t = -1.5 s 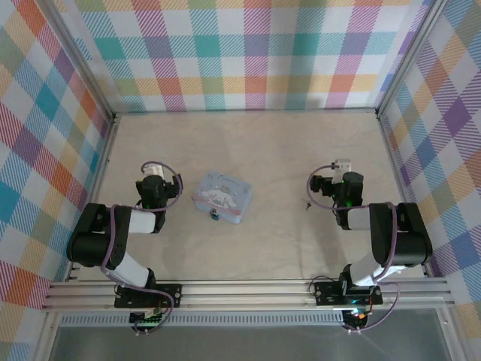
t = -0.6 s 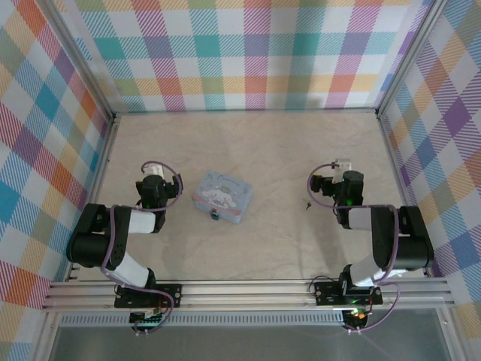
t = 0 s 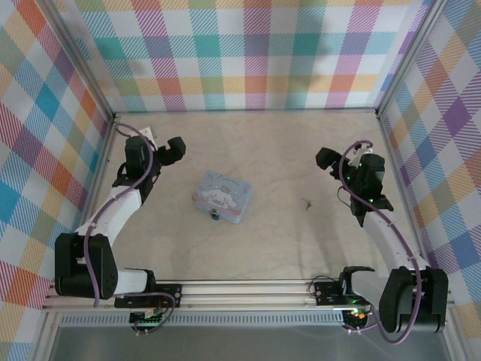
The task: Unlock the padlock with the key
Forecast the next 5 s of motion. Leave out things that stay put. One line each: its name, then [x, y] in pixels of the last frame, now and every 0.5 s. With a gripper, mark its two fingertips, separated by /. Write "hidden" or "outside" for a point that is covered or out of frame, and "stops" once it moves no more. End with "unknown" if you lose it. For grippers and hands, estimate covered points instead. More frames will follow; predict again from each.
light blue tin box: [222, 196] [231, 201] [240, 205] [243, 199] [247, 188] stops
small blue padlock: [214, 215] [224, 220] [234, 224] [244, 218] [247, 206] stops
robot's left gripper: [157, 150]/[179, 142] [197, 183]/[213, 176] [214, 197]/[229, 192] [219, 200]/[233, 194] [223, 186]/[239, 180] [221, 182]/[239, 176] [208, 186]/[227, 180] [214, 208]/[234, 206] [239, 217]/[261, 219] stops
robot's right gripper: [321, 151]/[340, 161] [284, 182]/[297, 191] [263, 202]/[275, 209] [255, 184]/[267, 190] [257, 174]/[270, 180] [257, 175]/[272, 182] [267, 178]/[285, 184] [303, 187]/[321, 194] [306, 200]/[320, 206] [305, 203]/[315, 207] [311, 204]/[312, 204]

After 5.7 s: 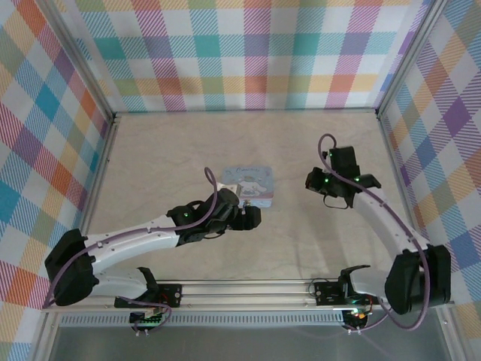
small keys on a ring: hidden hidden hidden [267, 179] [263, 194] [258, 226] [256, 238] [256, 238] [256, 238] [255, 239] hidden
robot's left gripper: [235, 214]/[257, 214] [233, 193]/[253, 193] [250, 179]/[264, 181] [257, 176]/[264, 184] [263, 178]/[267, 185] [247, 183]/[257, 189] [210, 209]/[227, 209] [202, 218]/[221, 215] stops
robot's right gripper: [308, 181]/[309, 181] [293, 176]/[294, 176] [279, 181]/[279, 181] [269, 181]/[269, 181] [266, 181]/[266, 181] [268, 188]/[272, 190] [261, 227]/[274, 227] [254, 234]/[266, 234] [254, 235]/[262, 235] [255, 238]/[255, 238] [256, 226]/[256, 226]

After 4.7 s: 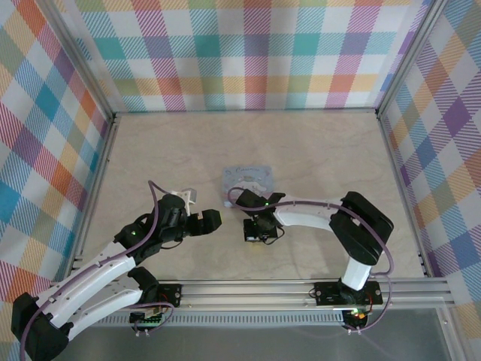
small keys on a ring: [254, 240] hidden hidden hidden [273, 179] [272, 175] [267, 174] [264, 173] stops
robot's left gripper: [200, 220]/[219, 217] [206, 211]/[225, 207] [236, 182]/[249, 177] [255, 169]/[264, 164] [265, 168]/[270, 166] [266, 170]/[274, 165] [270, 167]/[272, 166] [266, 169]/[267, 169] [264, 176]/[266, 177] [264, 173]/[266, 177] [263, 177]/[264, 179]
robot's right gripper: [253, 239]/[253, 239] [261, 210]/[261, 210] [273, 187]/[274, 187] [274, 173]/[275, 173] [274, 171]/[274, 171] [275, 169]/[276, 169] [268, 170]/[269, 170] [266, 169]/[266, 169] [269, 162]/[269, 162] stops

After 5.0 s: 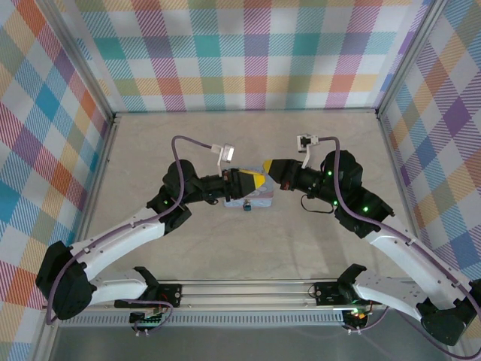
small keys on a ring: [263, 169] [262, 172] [260, 174] [259, 175] [260, 177] [259, 178] [258, 179] [258, 180] [258, 183] [258, 187] [258, 188]
robot's left gripper: [263, 177]/[264, 179] [262, 180]/[263, 180] [260, 182]/[261, 182] [260, 182]/[260, 182] [260, 184]/[260, 184] [259, 183]/[259, 183] [254, 180]/[255, 181] [255, 179]/[255, 179] [255, 178]/[256, 178] [258, 184]/[258, 184] [256, 183]/[257, 184]
robot's right gripper: [265, 163]/[266, 163] [264, 166]/[264, 166] [263, 170]/[263, 170] [262, 170]/[262, 170] [262, 173]/[262, 173] [261, 175]/[261, 174] [261, 176]/[261, 176] [261, 176]/[261, 176] [264, 180]/[269, 178] [257, 184]/[260, 182] [260, 184]/[260, 184]

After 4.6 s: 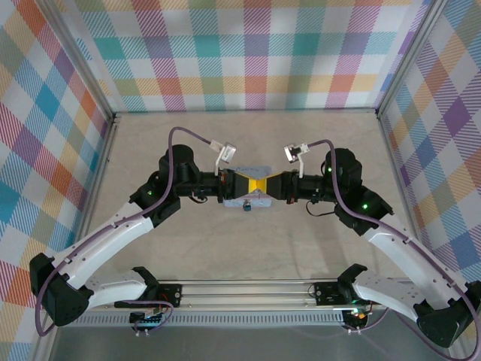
small keys on a ring: [258, 188] [258, 188] [259, 188] [271, 170] [274, 155] [259, 155] [251, 157] [249, 158] [244, 161] [239, 160] [249, 163]
robot's left gripper: [257, 184]/[258, 184] [254, 182]/[256, 184] [242, 172]/[246, 175] [245, 170]/[254, 166] [240, 165]/[251, 155] [248, 156]/[255, 145] [251, 153]/[254, 147] [252, 150]/[252, 150] [244, 155]/[244, 155] [239, 155]/[239, 155] [251, 156]/[251, 155]
robot's right gripper: [258, 184]/[259, 183] [260, 184]/[260, 183] [263, 185]/[263, 185] [275, 168]/[275, 168] [276, 154]/[276, 154] [257, 157]/[258, 157] [254, 156]/[254, 155] [250, 159]/[252, 157] [267, 168]/[287, 154] [263, 167]/[277, 165] [257, 168]/[260, 169]

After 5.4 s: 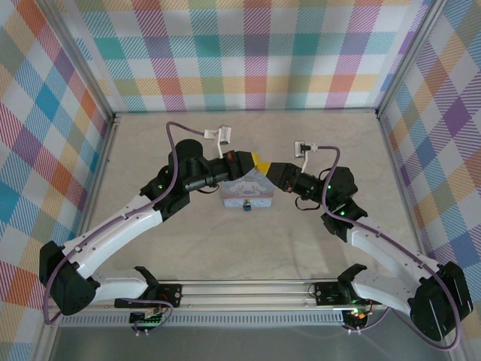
small blue padlock: [247, 206] [247, 206] [247, 206] [247, 206] [247, 206] [247, 206] [247, 206] [245, 204] [239, 198] stops
small keys on a ring: [256, 165] [259, 164] [259, 164] [258, 167] [260, 170] [264, 163] [266, 155] hidden hidden hidden hidden
robot's left gripper: [259, 158]/[259, 158] [262, 157]/[262, 157] [261, 156]/[261, 156] [257, 157]/[257, 157] [235, 154]/[241, 152] [231, 191]/[241, 189] [230, 215]/[243, 211] [229, 198]/[243, 194] [221, 191]/[241, 185] [227, 200]/[247, 205] [239, 199]/[258, 208]
robot's right gripper: [260, 165]/[260, 165] [260, 164]/[260, 164] [259, 164]/[259, 165] [258, 164]/[258, 164] [264, 172]/[264, 172] [268, 156]/[268, 156] [267, 155]/[268, 155] [264, 145]/[264, 145] [263, 144]/[263, 144] [263, 149]/[263, 149] [262, 151]/[262, 151]

